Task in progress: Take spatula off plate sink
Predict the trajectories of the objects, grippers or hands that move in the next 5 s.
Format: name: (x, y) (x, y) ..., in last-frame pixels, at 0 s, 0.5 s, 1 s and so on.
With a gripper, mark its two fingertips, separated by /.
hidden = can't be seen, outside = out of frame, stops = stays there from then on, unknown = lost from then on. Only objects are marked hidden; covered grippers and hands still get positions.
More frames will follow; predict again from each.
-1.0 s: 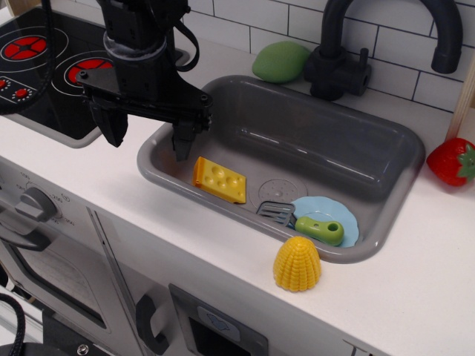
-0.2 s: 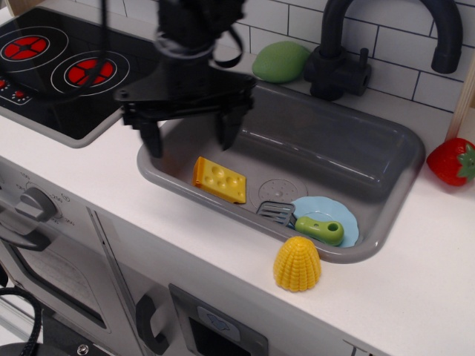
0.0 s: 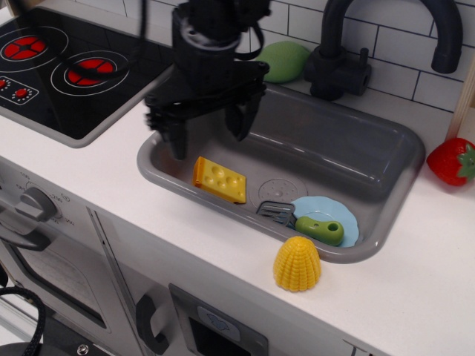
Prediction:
green-handled gray spatula: (303, 224) (303, 224) (303, 224) (303, 224) (303, 224) (302, 224) (303, 221) (299, 216) (296, 189) (284, 166) (269, 156)
black robot gripper: (180, 159)/(240, 140) (244, 180)/(284, 147) (301, 208)/(318, 165) (310, 229)/(325, 187) (318, 245)/(332, 205) (319, 246)/(331, 215) (319, 243)/(328, 223) (316, 236)/(326, 216) (313, 210)/(323, 190) (299, 189)/(310, 169) (284, 180)/(296, 160)

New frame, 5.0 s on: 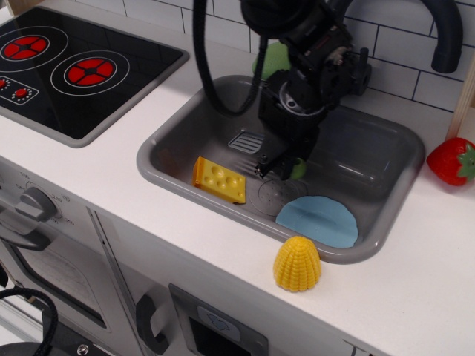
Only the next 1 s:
green-handled gray spatula: (269, 156) (259, 158) (258, 164)
black robot gripper: (284, 180)/(296, 160) (273, 181)/(286, 161) (265, 188)/(289, 156)

